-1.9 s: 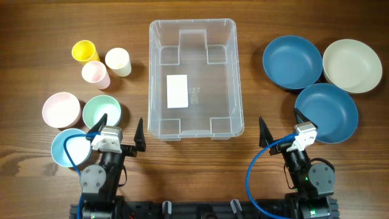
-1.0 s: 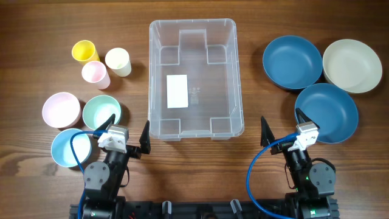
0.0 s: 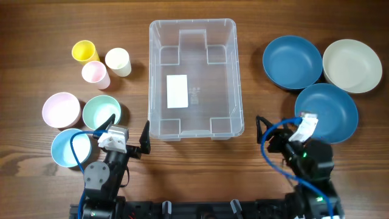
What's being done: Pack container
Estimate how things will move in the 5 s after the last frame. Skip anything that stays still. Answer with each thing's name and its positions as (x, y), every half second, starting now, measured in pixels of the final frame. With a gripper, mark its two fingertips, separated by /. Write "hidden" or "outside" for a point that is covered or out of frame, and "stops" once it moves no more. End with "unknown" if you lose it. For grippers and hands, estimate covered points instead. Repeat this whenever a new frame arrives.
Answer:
large dark blue bowl: (326, 113) (326, 113) (326, 113) (326, 113) (326, 97) (326, 81) (243, 58) (192, 50) (190, 66) (189, 72) (189, 72)
robot's right gripper: (259, 117)/(282, 118) (327, 84)/(357, 105) (352, 113)/(362, 142) (341, 123)/(346, 144) (335, 139)/(335, 140) (338, 110)/(338, 110) (240, 49)/(240, 49) (217, 53)/(220, 54) (233, 21)/(247, 26) (308, 61)/(324, 76) (295, 73)/(309, 87)

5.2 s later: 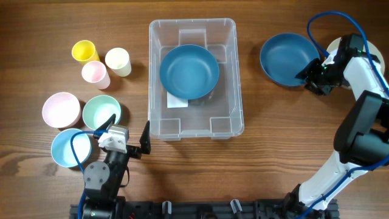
large dark blue bowl: (189, 72) (189, 72) (189, 72) (189, 72) (189, 72) (189, 72) (189, 70) (188, 64) stops
large dark blue bowl: (290, 60) (286, 62) (255, 68) (208, 74) (189, 74) (189, 72) (189, 68) (188, 62) stops
large cream bowl: (354, 63) (354, 63) (354, 63) (354, 63) (354, 63) (354, 63) (354, 63) (354, 63) (354, 63) (354, 63) (336, 72)
robot's right gripper: (297, 77)/(304, 86) (300, 86)/(300, 86) (299, 58)/(299, 58) (227, 74)/(227, 74) (211, 73)/(221, 73) (188, 110)/(190, 109) (185, 98)/(188, 97) (271, 48)/(291, 53) (349, 65)/(361, 84) (351, 81)/(359, 96) (346, 98)/(346, 98)

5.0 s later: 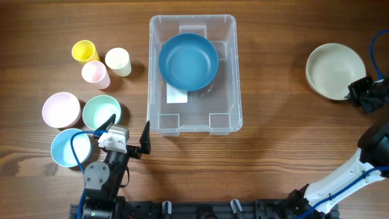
large cream bowl: (336, 72) (283, 68) (230, 65) (188, 62) stops
robot's left gripper: (116, 115)/(147, 121) (116, 115)/(147, 121) (116, 115)/(147, 121) (116, 115)/(147, 121) (116, 115)/(147, 121) (124, 117)/(152, 122) (139, 124)/(158, 127) (67, 84)/(106, 72) (57, 98)/(86, 77) (25, 120)/(44, 91) (49, 128)/(61, 112)
robot's right gripper: (346, 98)/(346, 98) (270, 47)/(271, 47) (212, 53)/(219, 54) (266, 35)/(289, 46) (350, 50)/(371, 79) stops

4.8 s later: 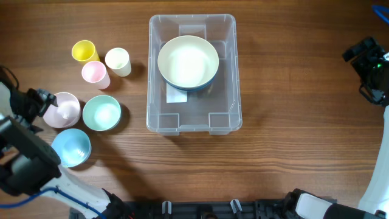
small pink bowl: (61, 110) (58, 105) (40, 85) (114, 87) (188, 89) (214, 99) (210, 108) stops
small light blue bowl: (71, 148) (71, 148) (71, 148) (71, 148) (71, 148) (71, 148) (71, 148) (71, 148) (71, 148) (72, 147) (135, 107)
robot's left gripper: (43, 128)/(57, 107) (53, 121)/(53, 121) (36, 104)/(36, 104) (163, 65)/(163, 65) (202, 89)/(202, 89) (198, 91)/(199, 91) (191, 95)/(202, 96) (63, 112)/(84, 97) (66, 181)/(73, 160) (70, 166)/(71, 166) (51, 125)/(51, 124)

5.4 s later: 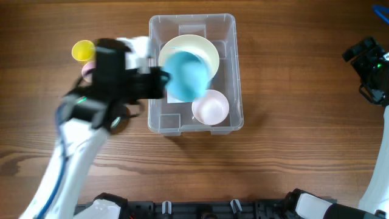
small light blue bowl: (186, 76) (210, 99) (210, 107) (210, 107) (210, 107) (210, 107) (210, 107) hidden hidden hidden hidden
small mint green bowl: (102, 113) (102, 113) (102, 113) (102, 113) (98, 109) (140, 98) (209, 96) (210, 106) stops
pink cup: (96, 75) (96, 75) (96, 75) (96, 75) (96, 75) (96, 75) (96, 75) (96, 75) (96, 75) (97, 82) (108, 89)
robot's left gripper: (172, 77)/(172, 77) (193, 99)/(193, 99) (134, 75)/(157, 71) (59, 128)/(75, 108) (91, 129)/(91, 128) (108, 82)/(108, 82) (194, 96)/(194, 96) (142, 68)/(166, 64) (63, 84)/(78, 70) (88, 84)/(89, 83) (106, 81)/(106, 81)

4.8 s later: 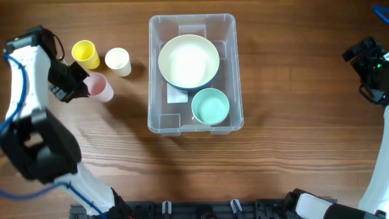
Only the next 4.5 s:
pink cup: (98, 87) (123, 91) (147, 96) (171, 100) (176, 99) stops
yellow cup: (86, 54) (86, 54) (86, 54) (86, 54) (86, 54) (87, 60) (106, 67) (178, 79) (176, 87) (175, 97)
robot's left gripper: (90, 95)/(90, 95) (168, 82)/(168, 82) (172, 97)/(173, 97) (163, 95)/(170, 94) (59, 74)/(80, 57) (69, 68)/(80, 55) (78, 74)/(78, 74) (175, 84)/(175, 84) (162, 88)/(167, 88) (75, 73)/(92, 62)

